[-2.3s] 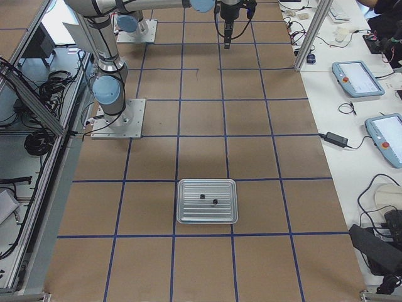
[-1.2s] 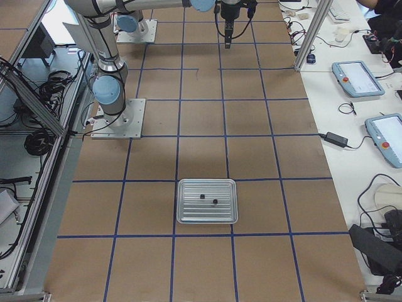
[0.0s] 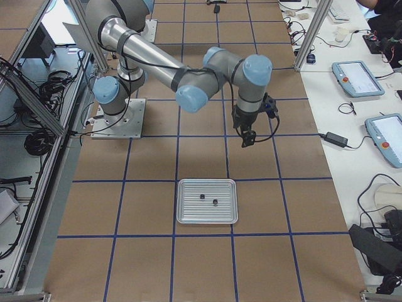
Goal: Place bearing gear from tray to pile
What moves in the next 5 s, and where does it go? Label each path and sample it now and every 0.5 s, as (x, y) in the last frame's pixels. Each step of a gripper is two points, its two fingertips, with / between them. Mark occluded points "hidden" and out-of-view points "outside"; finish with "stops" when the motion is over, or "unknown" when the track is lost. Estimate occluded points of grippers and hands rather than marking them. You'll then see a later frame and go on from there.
small black bearing gear: (215, 201) (215, 201) (215, 201) (215, 201) hidden hidden hidden hidden (221, 89) (217, 68) (213, 46)
robot's right gripper: (237, 124)/(244, 142) (227, 176)/(235, 195) (222, 188)/(227, 207) (215, 190)/(220, 209) (212, 196)/(215, 208) (213, 200)/(214, 205) (218, 183)/(219, 188) (223, 130)/(224, 134) (222, 77)/(222, 81) (218, 43)/(216, 47) (215, 39)/(213, 42)

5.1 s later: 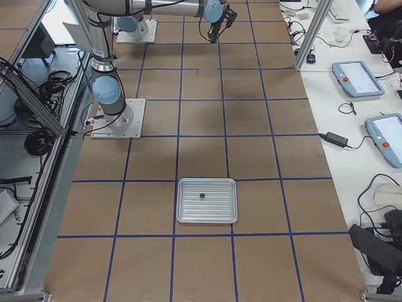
small black bearing gear: (212, 42) (207, 48) (203, 54) hidden hidden hidden (194, 52) (195, 49) (199, 40) (203, 32) (205, 26)
small black bearing gear: (202, 196) (202, 196) (202, 196) (202, 196) (202, 196) (202, 196) (202, 196) (202, 196) (202, 197) (202, 197) (202, 187)
robot's left gripper: outside outside outside outside/(211, 0) (202, 21)/(201, 30) (195, 38)/(192, 46) (195, 41)/(192, 49) (196, 45)/(194, 51) (196, 48)/(195, 50) (203, 39)/(202, 41) (208, 15)/(208, 17)
robot's right gripper: (214, 40)/(212, 43) (215, 37)/(211, 44) (221, 37)/(215, 48) (222, 60)/(220, 73) (221, 102)/(225, 119) (223, 155)/(231, 173) (210, 182)/(217, 199) (203, 186)/(208, 202) (202, 189)/(207, 203) (202, 193)/(204, 201) (202, 195)/(203, 200)

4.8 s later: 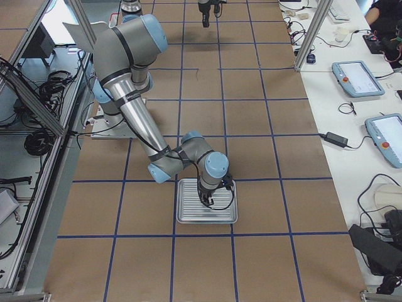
small black bearing gear: (202, 198) (202, 168) (202, 138) (211, 93) (217, 57) (217, 47) (216, 52) (216, 56) (215, 60) stops
robot's left gripper: (208, 23)/(207, 25) (212, 5)/(211, 6) (225, 1)/(224, 3) (225, 4)/(225, 6) (226, 1)/(224, 5) outside/(227, 3) (227, 1)/(226, 5) (227, 13)/(227, 17) (222, 35)/(224, 39) (218, 52)/(219, 58) (216, 55)/(217, 59)
robot's right gripper: (201, 195)/(203, 200) (202, 189)/(204, 194) (200, 141)/(200, 146) (214, 88)/(214, 92) (219, 51)/(218, 55) (217, 44)/(216, 47) (216, 48)/(215, 51) (223, 39)/(221, 49) (226, 37)/(225, 49) (219, 40)/(220, 54) (221, 44)/(221, 58)

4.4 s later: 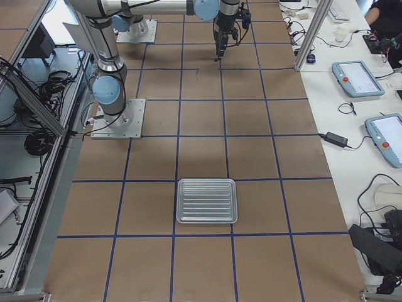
robot's left gripper: (218, 51)/(220, 56) (216, 55)/(217, 59) (216, 55)/(217, 59) (215, 53)/(217, 59) (216, 54)/(216, 57) (219, 47)/(219, 49) (222, 19)/(222, 20) (223, 2)/(222, 3) (228, 3)/(227, 4) (229, 5)/(228, 6) (229, 6)/(229, 7)

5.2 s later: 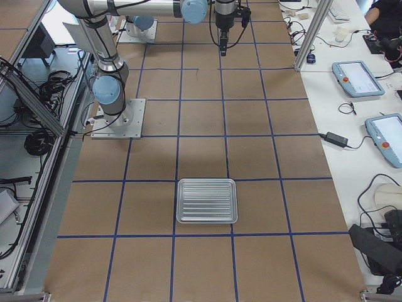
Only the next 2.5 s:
robot's left gripper: (229, 6)/(228, 7) (231, 2)/(230, 8) outside outside outside outside

